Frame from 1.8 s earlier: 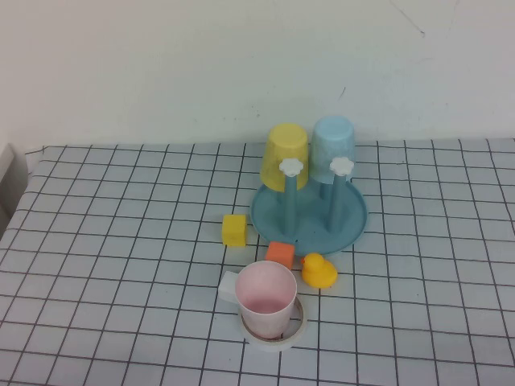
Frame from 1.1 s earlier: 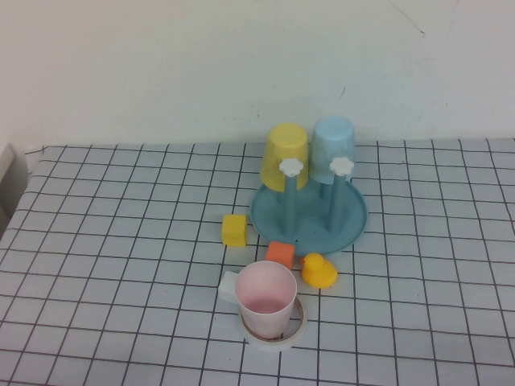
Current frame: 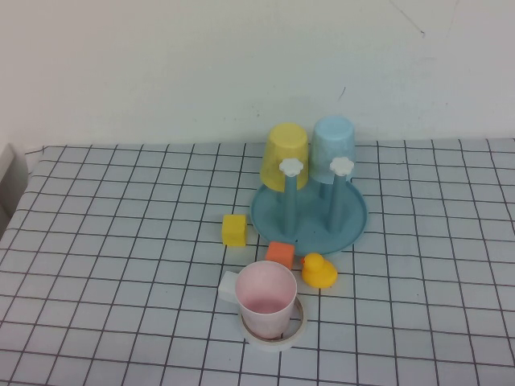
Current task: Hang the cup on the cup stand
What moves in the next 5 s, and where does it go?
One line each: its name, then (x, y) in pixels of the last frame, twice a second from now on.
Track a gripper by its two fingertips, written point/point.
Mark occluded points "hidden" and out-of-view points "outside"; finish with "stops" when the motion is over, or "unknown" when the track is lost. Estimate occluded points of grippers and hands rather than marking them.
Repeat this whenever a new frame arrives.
pale pink cup: (266, 299) (266, 299) (266, 299) (266, 299) (266, 299) (266, 299) (266, 299) (267, 292) (268, 285) (253, 230) (235, 163)
robot's left gripper: outside outside (8, 329)/(8, 329) (70, 234)/(71, 234) (167, 227)/(168, 227) (235, 252)/(259, 275) (231, 263)/(266, 284) (241, 280)/(267, 292) (251, 285)/(252, 286) (235, 182)/(236, 182) (179, 135)/(180, 136)

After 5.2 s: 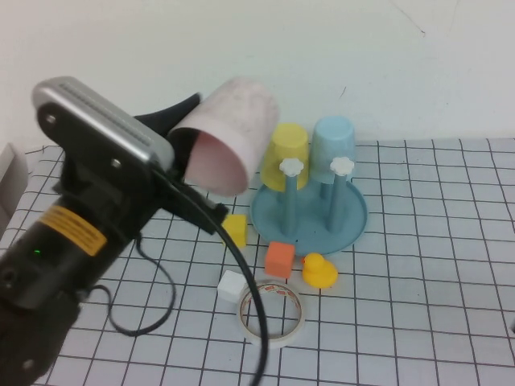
pale pink cup: (228, 137) (271, 135) (281, 136) (282, 140) (282, 139) (281, 137) (279, 138) (285, 121) (297, 91) (310, 86) (305, 123)
robot's left gripper: (203, 104)/(204, 105) (247, 99)/(249, 100) (252, 101)/(254, 102) (253, 106)/(255, 107) (253, 102)/(255, 103) (253, 101)/(254, 102) (250, 101)/(251, 102) (246, 103)/(250, 106) (221, 108)/(263, 135) (153, 189)/(182, 205) (136, 281)/(149, 291)
robot's right gripper: outside (445, 202)/(442, 237) (453, 111)/(451, 158) (445, 109)/(446, 157) (378, 81)/(389, 131) (299, 86)/(315, 138) (264, 94)/(283, 145) (268, 94)/(286, 135) (271, 54)/(299, 75) (289, 68)/(327, 51) (281, 121)/(315, 101)

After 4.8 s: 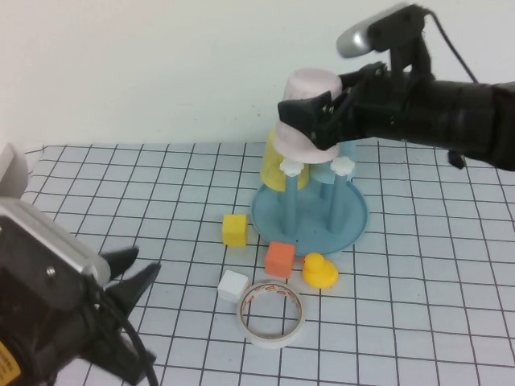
pale pink cup: (309, 116) (299, 134) (295, 171) (297, 191) stops
robot's left gripper: (138, 256)/(154, 267) (133, 291)/(145, 301) (131, 294)/(142, 304) (128, 294)/(140, 303) (36, 355)/(36, 355) outside outside outside stops
robot's right gripper: (285, 109)/(320, 89) (274, 134)/(306, 116) (269, 151)/(305, 132) (275, 137)/(289, 135) (300, 85)/(300, 85) (338, 96)/(338, 96) (511, 54)/(511, 54) outside outside outside outside

